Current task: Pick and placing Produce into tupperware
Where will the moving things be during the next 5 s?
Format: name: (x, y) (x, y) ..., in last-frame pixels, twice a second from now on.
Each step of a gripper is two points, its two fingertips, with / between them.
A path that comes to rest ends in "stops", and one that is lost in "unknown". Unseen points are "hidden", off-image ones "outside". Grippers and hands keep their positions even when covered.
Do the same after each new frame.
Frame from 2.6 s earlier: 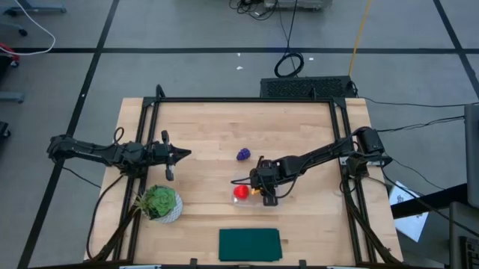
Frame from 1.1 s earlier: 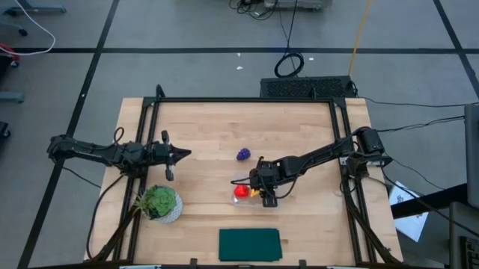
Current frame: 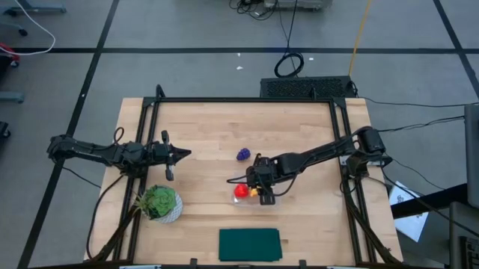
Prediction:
robot's right gripper: (257, 189)/(256, 180) (256, 186)/(256, 182) (255, 184)/(255, 184) (254, 170)/(254, 170) (268, 156)/(268, 156) (283, 147)/(283, 147) (287, 148)/(287, 148) (293, 152)/(293, 152) (296, 152)/(296, 152) (296, 153)/(296, 153) (302, 154)/(302, 154)

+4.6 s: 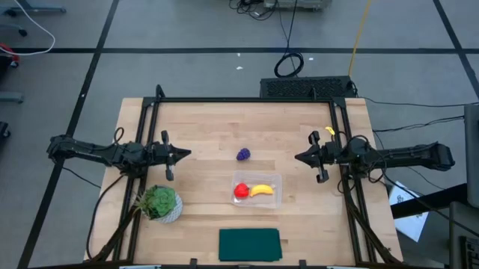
robot's left gripper: (191, 152)/(192, 153) (191, 152)/(192, 153) (191, 152)/(192, 153) (191, 152)/(192, 153) (191, 152)/(192, 153) (192, 148)/(193, 149) (205, 134)/(205, 135) (223, 132)/(223, 134) (228, 129)/(230, 136) (230, 121)/(231, 129) (236, 124)/(237, 131)
robot's right gripper: (297, 154)/(297, 154) (303, 153)/(303, 153) (308, 154)/(308, 154) (297, 155)/(297, 155) (296, 157)/(296, 157) stops

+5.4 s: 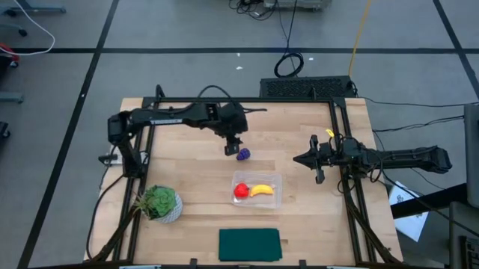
robot's left gripper: (241, 133)/(242, 142) (244, 137)/(245, 150) (244, 135)/(246, 150) (241, 139)/(244, 153) (243, 143)/(245, 158) (243, 142)/(246, 156) (243, 145)/(246, 159) (244, 147)/(246, 161) (245, 147)/(247, 161) (245, 150)/(246, 158) (244, 143)/(245, 153)

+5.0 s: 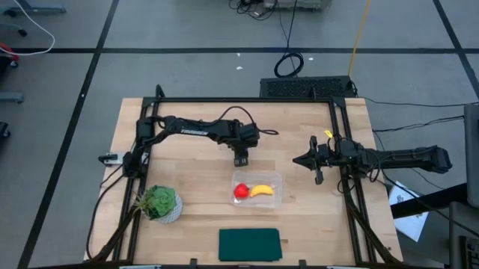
purple toy grapes: hidden hidden hidden (228, 126) (211, 123) (195, 127) (191, 141) (191, 151) (192, 154) (193, 157) (202, 159)
robot's left gripper: (244, 143)/(245, 153) (248, 141)/(248, 151) (241, 131)/(241, 142) (238, 123)/(238, 135) (222, 117)/(221, 131) (207, 120)/(206, 134) (200, 138)/(197, 152) (201, 148)/(197, 161) (202, 151)/(199, 164) (203, 152)/(199, 164) (213, 155)/(209, 166)

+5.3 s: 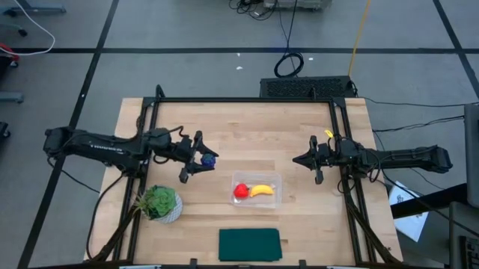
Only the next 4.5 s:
purple toy grapes: (208, 161) (220, 168) (230, 174) (240, 180) (248, 188) (250, 191) (251, 193) (253, 195) stops
robot's left gripper: (219, 156)/(215, 168) (231, 163)/(227, 175) (240, 170)/(235, 182) (250, 178)/(246, 190) (257, 185)/(254, 197) (260, 188)/(256, 199) (264, 187)/(260, 198) (262, 192)/(257, 203) (262, 194)/(258, 204) (264, 196)/(259, 207)

